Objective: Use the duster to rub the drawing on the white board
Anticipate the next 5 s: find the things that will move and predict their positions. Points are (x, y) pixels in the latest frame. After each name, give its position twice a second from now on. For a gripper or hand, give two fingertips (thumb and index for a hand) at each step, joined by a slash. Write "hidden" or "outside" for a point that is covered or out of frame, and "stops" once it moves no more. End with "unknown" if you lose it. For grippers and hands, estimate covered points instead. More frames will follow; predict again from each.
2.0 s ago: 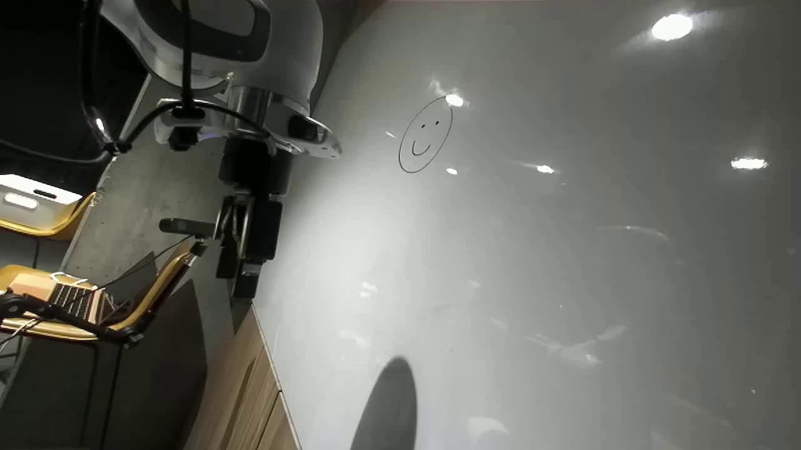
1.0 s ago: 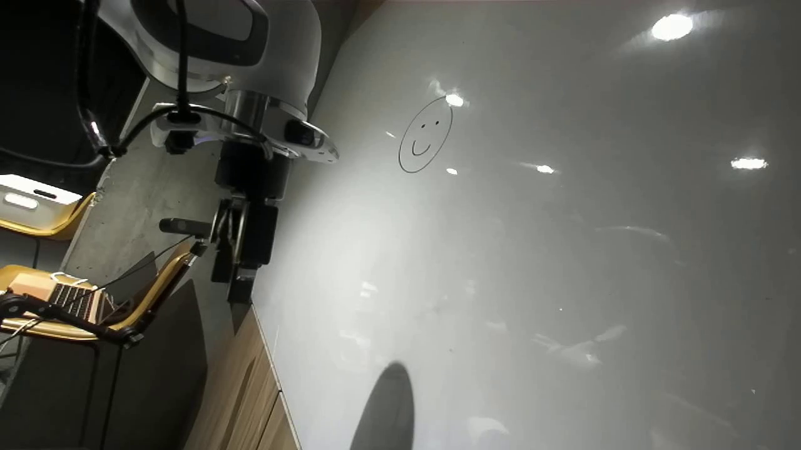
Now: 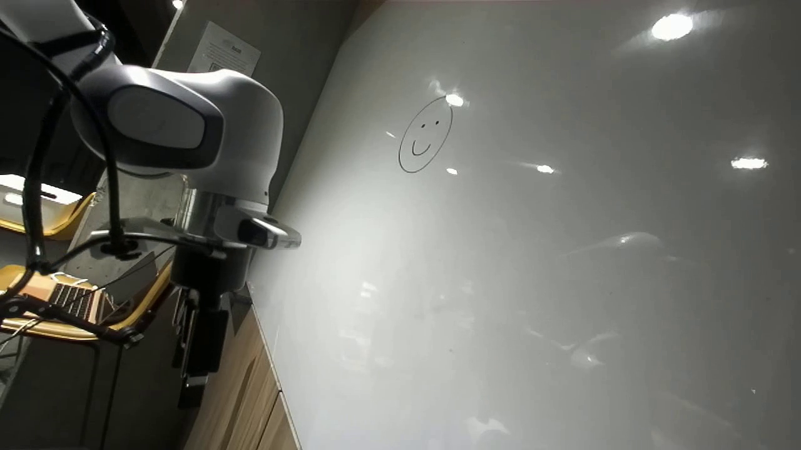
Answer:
black whiteboard duster: hidden hidden hidden hidden hidden hidden hidden hidden hidden (209, 358) (268, 259)
gripper: (187, 403)/(179, 366) outside/(154, 421) outside/(151, 447) outside outside outside outside outside outside (239, 355)/(230, 340) (296, 249)/(283, 243)

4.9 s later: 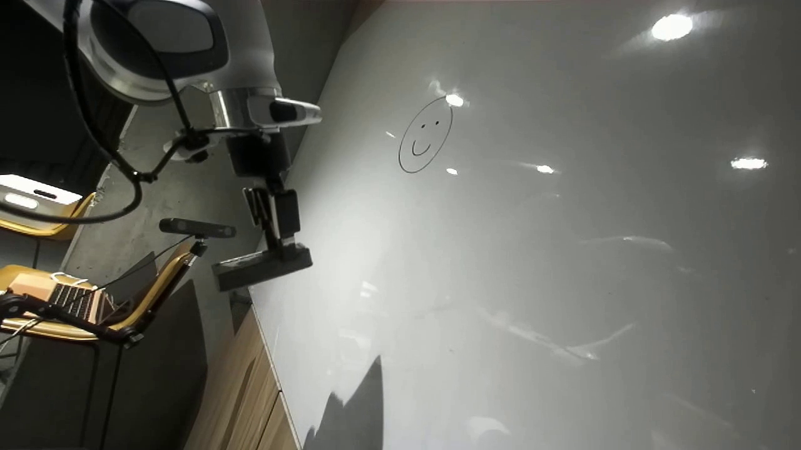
black whiteboard duster: (262, 267) (308, 207) (348, 185) (373, 175) (382, 172) (383, 170) (385, 168) (386, 167) (383, 172) (378, 178) (378, 179)
gripper: (288, 261)/(275, 254) (332, 195)/(317, 193) (365, 172)/(349, 171) (398, 163)/(381, 165) (403, 160)/(385, 162) (405, 157)/(387, 160) (407, 155)/(389, 159) (408, 154)/(390, 158) (404, 161)/(387, 164) (400, 167)/(382, 171) (400, 167)/(383, 171)

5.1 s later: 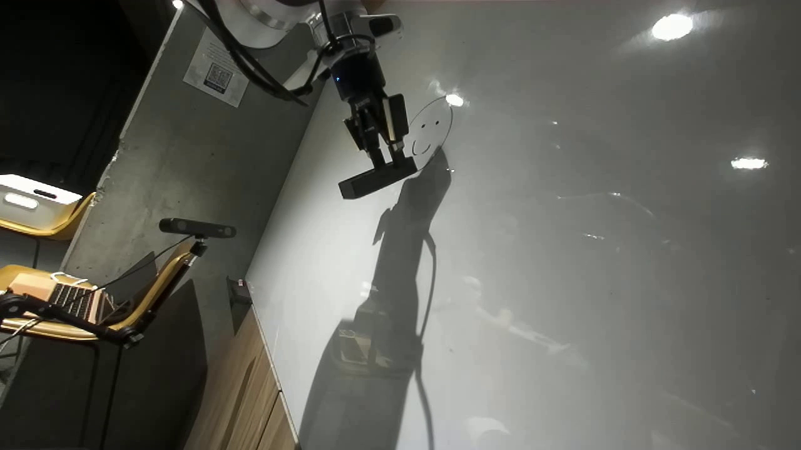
black whiteboard duster: (378, 179) (378, 178) (378, 177) (380, 175) (384, 171) (391, 168) (394, 165) (404, 144) (422, 101) (436, 84) (418, 132)
human hand: outside outside outside (0, 88)/(3, 107) (0, 70)/(3, 89) (0, 54)/(9, 73) (0, 40)/(14, 59) (0, 31)/(14, 50) (0, 26)/(8, 44) (0, 31)/(4, 51) outside
gripper: (401, 167)/(383, 171) (401, 165)/(383, 170) (401, 165)/(383, 170) (402, 163)/(384, 167) (407, 159)/(388, 164) (413, 154)/(394, 161) (418, 150)/(398, 157) (418, 149)/(399, 156) (440, 88)/(420, 100) (456, 56)/(436, 70) (433, 113)/(414, 122)

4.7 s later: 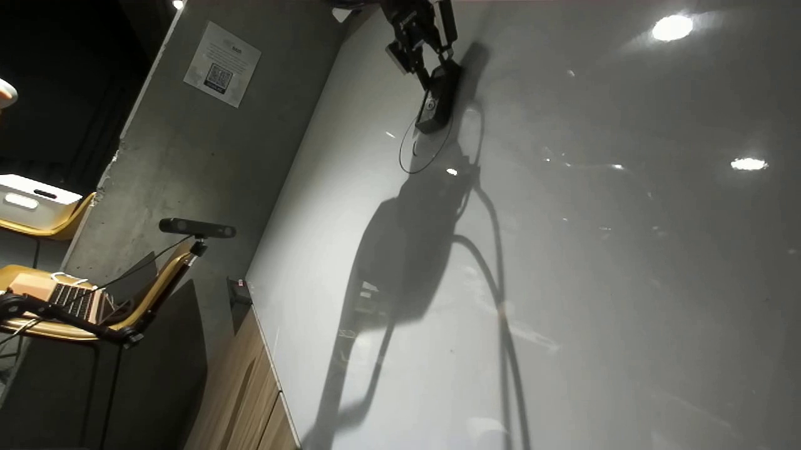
black whiteboard duster: (438, 99) (401, 161) (393, 174) (389, 180) (395, 161) (406, 141) (434, 118) (456, 107) (444, 130) (424, 146) (404, 159)
human hand: outside outside outside (0, 57)/(10, 78) (0, 43)/(5, 65) (0, 35)/(0, 58) outside outside outside outside outside
gripper: (452, 77)/(432, 90) (414, 143)/(395, 150) (397, 176)/(379, 180) (401, 163)/(383, 168) (406, 140)/(389, 146) (416, 122)/(399, 129) (449, 92)/(430, 103) (472, 86)/(450, 98) (459, 109)/(437, 119) (444, 129)/(423, 137) (418, 144)/(401, 149)

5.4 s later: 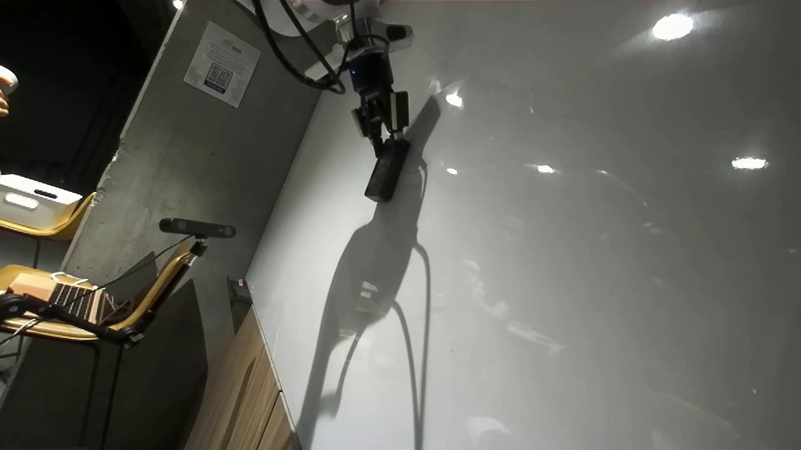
black whiteboard duster: (388, 170) (393, 155) (403, 132) (415, 131) (421, 143) (423, 159) (412, 180) (391, 194) (375, 197) (379, 182) (389, 161)
human hand: (0, 71)/(2, 93) (0, 41)/(6, 60) outside outside outside outside outside outside (0, 75)/(9, 96) (0, 56)/(13, 76) (1, 36)/(16, 57)
gripper: (398, 154)/(382, 157) (402, 141)/(386, 144) (415, 113)/(399, 118) (427, 113)/(410, 118) (440, 125)/(421, 130) (438, 141)/(418, 145) (425, 164)/(405, 167) (402, 179)/(384, 180) (383, 184)/(367, 186) (389, 168)/(373, 171) (401, 144)/(384, 148)

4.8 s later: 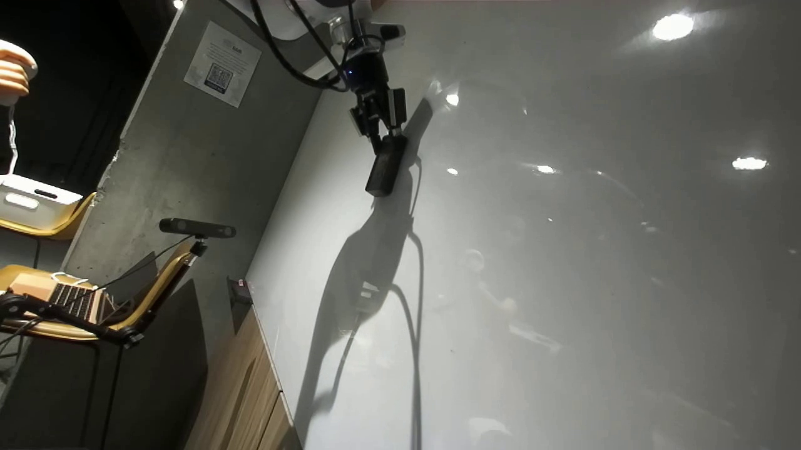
black whiteboard duster: (387, 166) (393, 153) (400, 145) (403, 154) (392, 188) (364, 225) (299, 278) (242, 323) hidden hidden hidden
human hand: (0, 45)/(15, 66) (1, 24)/(18, 44) outside outside outside outside outside outside outside outside outside
gripper: (398, 150)/(381, 154) (405, 135)/(388, 140) (411, 126)/(394, 132) (416, 135)/(398, 141) (413, 161)/(394, 167) (388, 204)/(368, 209) (324, 249)/(303, 251) (254, 335)/(236, 328) outside/(149, 433) (114, 442)/(107, 420) outside

